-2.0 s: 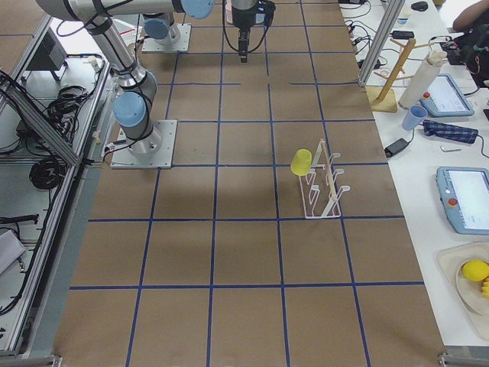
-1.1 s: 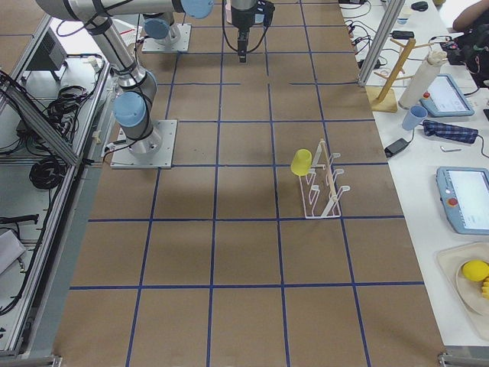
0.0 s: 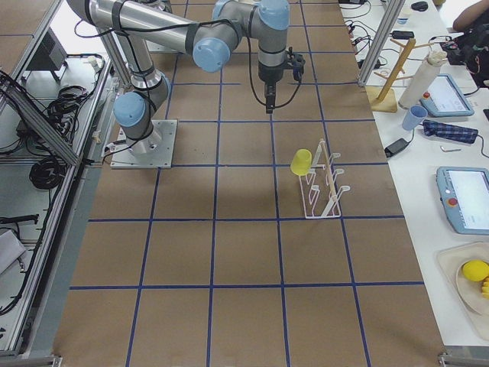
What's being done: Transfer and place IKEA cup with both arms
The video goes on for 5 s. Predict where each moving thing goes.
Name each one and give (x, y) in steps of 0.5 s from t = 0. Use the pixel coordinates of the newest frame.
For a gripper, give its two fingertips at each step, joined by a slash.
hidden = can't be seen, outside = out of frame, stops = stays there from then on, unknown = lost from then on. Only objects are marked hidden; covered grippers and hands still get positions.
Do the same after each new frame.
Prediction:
yellow plastic cup: (301, 162) (301, 162) (301, 162) (301, 162) (301, 162) (301, 162) (301, 161) (302, 156) (304, 147) (298, 122) (287, 87)
robot's right gripper: (269, 94)/(269, 113) (286, 121)/(293, 139) (292, 140)/(300, 158) (296, 148)/(304, 166) (298, 151)/(306, 168) (299, 151)/(306, 169) (300, 154)/(305, 167) (301, 152)/(307, 165) (303, 141)/(310, 154) (298, 115)/(305, 127) (289, 73)/(294, 84)

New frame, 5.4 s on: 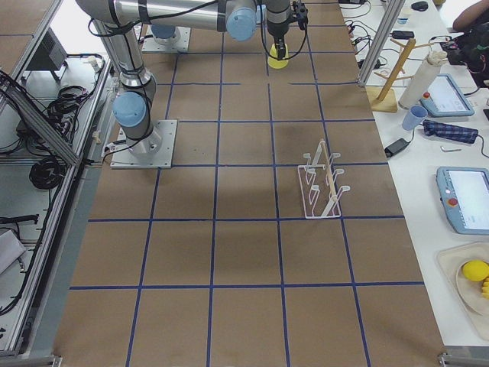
robot's left gripper: outside outside outside (268, 2)/outside (264, 4)/outside (262, 3)/outside (264, 1)/outside outside outside stops
robot's right gripper: (277, 46)/(280, 59) (269, 1)/(267, 18) outside/(264, 3) outside outside outside outside outside outside outside outside/(264, 1)

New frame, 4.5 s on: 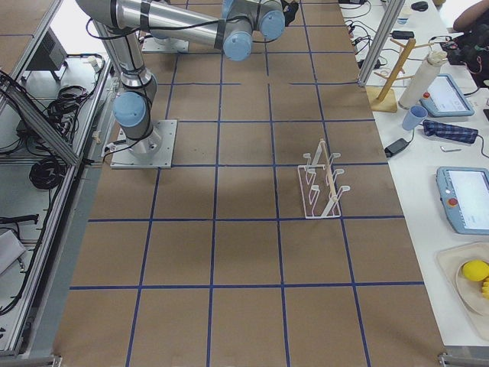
robot's left gripper: outside outside outside (258, 1)/(258, 0) outside outside outside outside outside stops
robot's right gripper: outside outside/(264, 1) outside/(279, 14) (287, 17)/(275, 40) (269, 42)/(258, 62) (255, 58)/(249, 73) (253, 59)/(249, 74) (250, 53)/(247, 69) (246, 53)/(244, 69) stops

